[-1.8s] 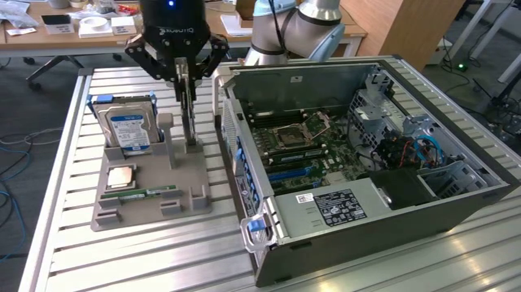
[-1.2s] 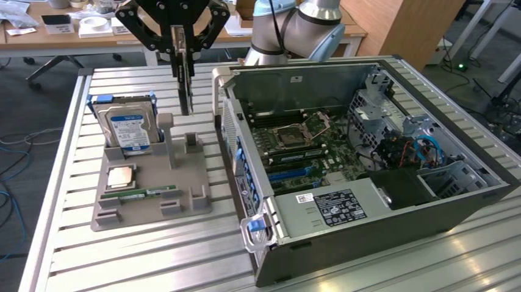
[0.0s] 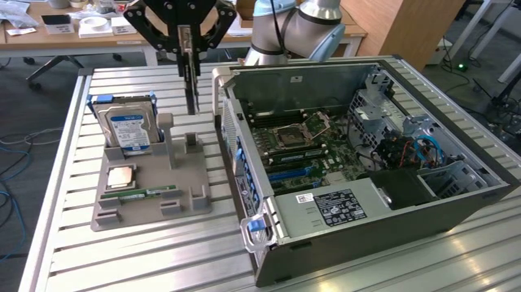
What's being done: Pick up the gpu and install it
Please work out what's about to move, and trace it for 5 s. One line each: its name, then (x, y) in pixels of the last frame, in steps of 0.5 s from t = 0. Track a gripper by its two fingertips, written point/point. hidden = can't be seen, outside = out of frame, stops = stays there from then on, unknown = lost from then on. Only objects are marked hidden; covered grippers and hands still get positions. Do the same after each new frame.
black graphics card: (190, 75) (196, 74) (202, 74) (208, 73) (211, 72) (214, 72) (215, 72) (216, 72) stops
gripper: (195, 73)/(183, 73) (200, 72)/(189, 73) (206, 72)/(195, 72) (212, 71)/(201, 72) (216, 71)/(205, 71) (216, 71)/(205, 71) (217, 71)/(206, 71) (219, 71)/(208, 71) stops

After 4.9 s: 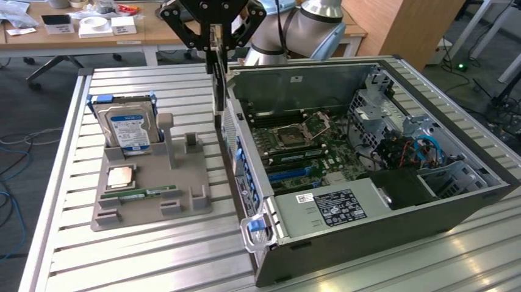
black graphics card: (219, 71) (219, 71) (221, 71) (224, 71) (227, 70) (229, 70) (232, 70) stops
gripper: (222, 70)/(211, 70) (222, 70)/(211, 70) (223, 69)/(212, 70) (226, 69)/(215, 69) (228, 69)/(218, 69) (231, 68)/(221, 69) (234, 68)/(224, 68) stops

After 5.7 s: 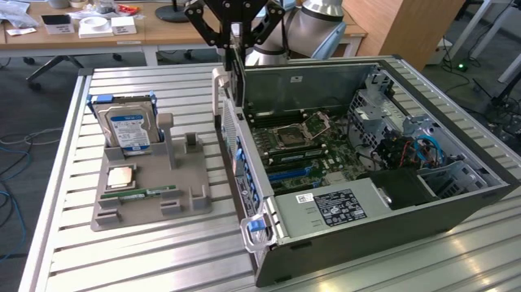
black graphics card: (238, 69) (238, 69) (239, 69) (241, 69) (242, 69) (244, 68) (246, 68) (248, 68) stops
gripper: (239, 67)/(228, 67) (240, 67)/(229, 67) (241, 66)/(230, 67) (242, 66)/(231, 66) (243, 66)/(232, 66) (245, 65)/(234, 66) (247, 65)/(236, 65) (249, 65)/(239, 65) stops

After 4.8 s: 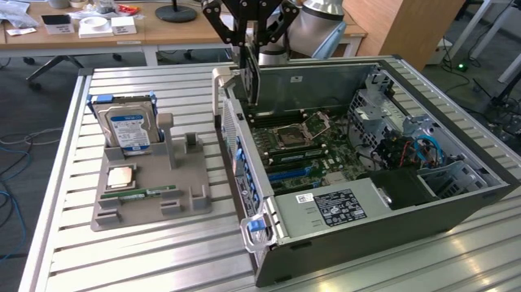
black graphics card: (251, 67) (252, 67) (254, 67) (256, 67) (258, 67) (259, 67) (260, 67) stops
gripper: (252, 64)/(242, 65) (254, 64)/(244, 65) (256, 64)/(245, 64) (257, 64)/(247, 64) (258, 64)/(248, 64) (260, 64)/(249, 64) (261, 64)/(251, 64) stops

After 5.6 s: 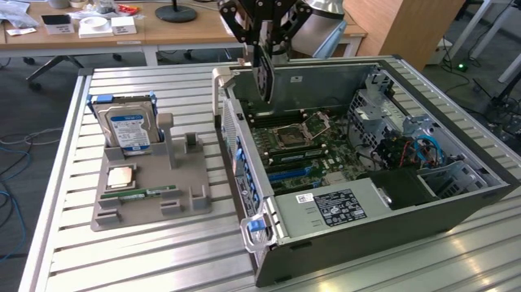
black graphics card: (265, 66) (267, 66) (269, 66) (270, 66) (274, 65) (278, 65) (281, 65) (285, 64) (290, 64) stops
gripper: (265, 63)/(255, 63) (267, 63)/(257, 63) (270, 62)/(260, 63) (270, 62)/(260, 63) (271, 62)/(261, 63) (274, 62)/(264, 62) (277, 61)/(268, 62) (282, 61)/(273, 61) (288, 60)/(278, 61) stops

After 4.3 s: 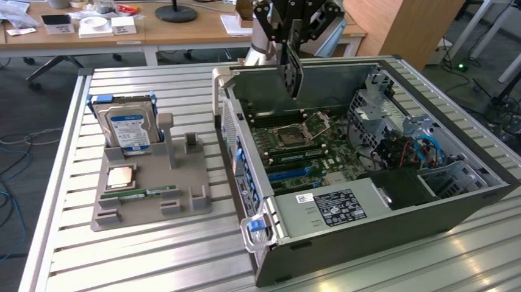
black graphics card: (293, 63) (294, 63) (294, 63) (296, 63) (298, 62) (301, 62) (304, 62) stops
gripper: (290, 60)/(281, 61) (291, 60)/(282, 61) (292, 60)/(282, 60) (293, 60)/(284, 60) (296, 60)/(287, 60) (299, 59)/(290, 60) (301, 59)/(292, 59) stops

